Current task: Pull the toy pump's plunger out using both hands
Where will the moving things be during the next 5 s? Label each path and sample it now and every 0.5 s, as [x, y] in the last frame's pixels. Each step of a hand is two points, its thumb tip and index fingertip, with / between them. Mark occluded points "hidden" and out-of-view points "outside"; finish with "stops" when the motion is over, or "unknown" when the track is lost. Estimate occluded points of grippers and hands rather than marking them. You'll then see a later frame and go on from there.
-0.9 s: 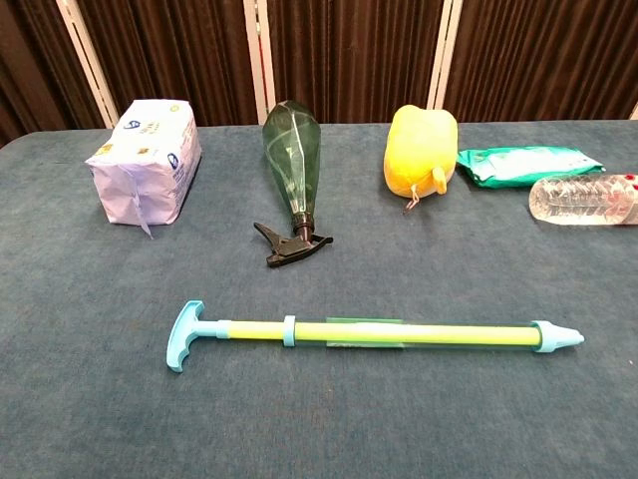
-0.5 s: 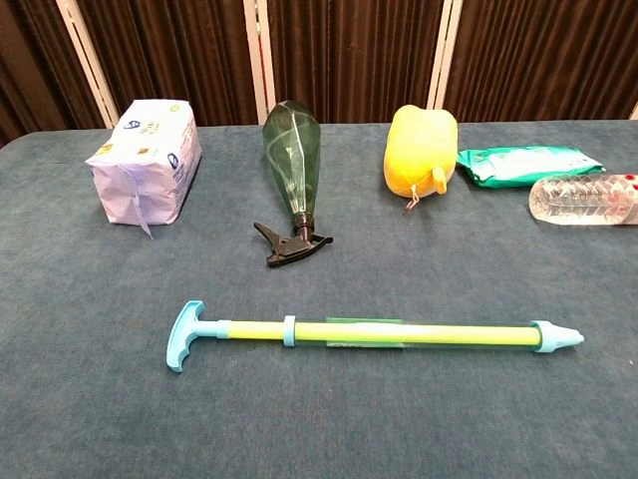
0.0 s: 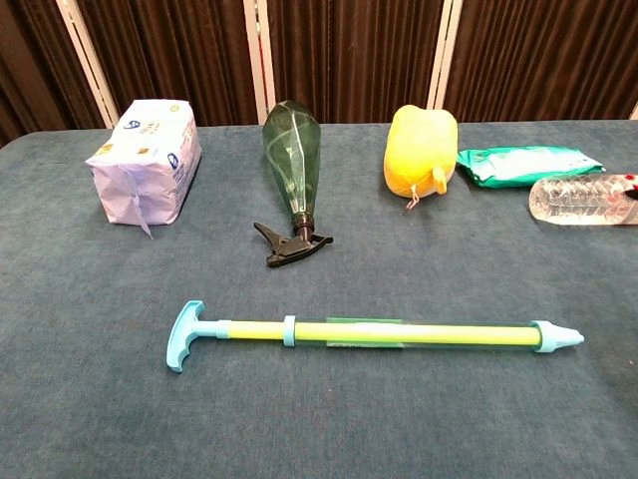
blue and green toy pump: [376, 334] [376, 334] [376, 335] [376, 334] [375, 332] [374, 327] [379, 316] [394, 301] [411, 291] [421, 284] [431, 271]
left robot hand: outside outside outside outside outside [0, 279]/[2, 228] [116, 281]/[125, 234] [206, 323]/[210, 279] [237, 316]/[244, 267] [266, 311]/[267, 267] [266, 286]/[264, 267]
right robot hand: outside [551, 358]/[544, 321] [521, 364]/[506, 321] [501, 366]/[485, 324] [490, 360]/[482, 325] [485, 352]/[482, 321] [485, 341]/[482, 309] [496, 324]/[495, 293] [511, 314]/[510, 283] [521, 306]/[520, 275] [531, 286]/[529, 255]

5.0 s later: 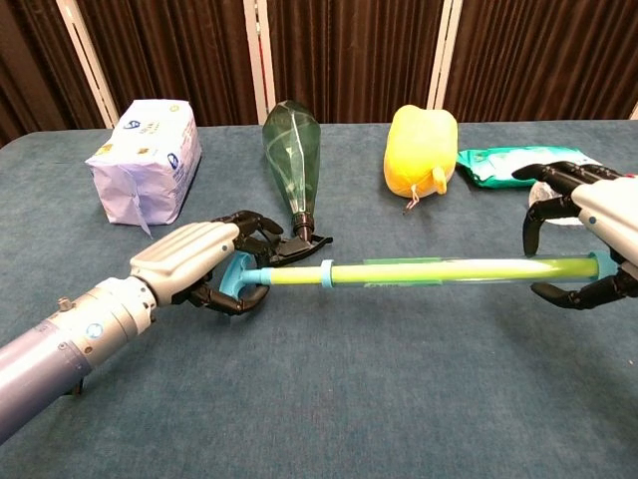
blue and green toy pump: [431, 271] [427, 249] [430, 239] [429, 221] [432, 217] [449, 202] [438, 214] [441, 263] [428, 289] [419, 294] [419, 297]
left robot hand: [266, 286]/[264, 267] [244, 259]/[237, 239] [235, 252]/[227, 231] [208, 242]/[201, 220] [163, 242]/[158, 219] [124, 236]/[119, 212] [137, 245]/[134, 221] [146, 286]/[167, 213] [119, 288]/[150, 190] outside outside
right robot hand: [531, 286]/[529, 255] [546, 266]/[548, 237] [564, 257]/[567, 229] [593, 233]/[598, 204] [630, 225]/[634, 197] outside outside outside outside outside outside

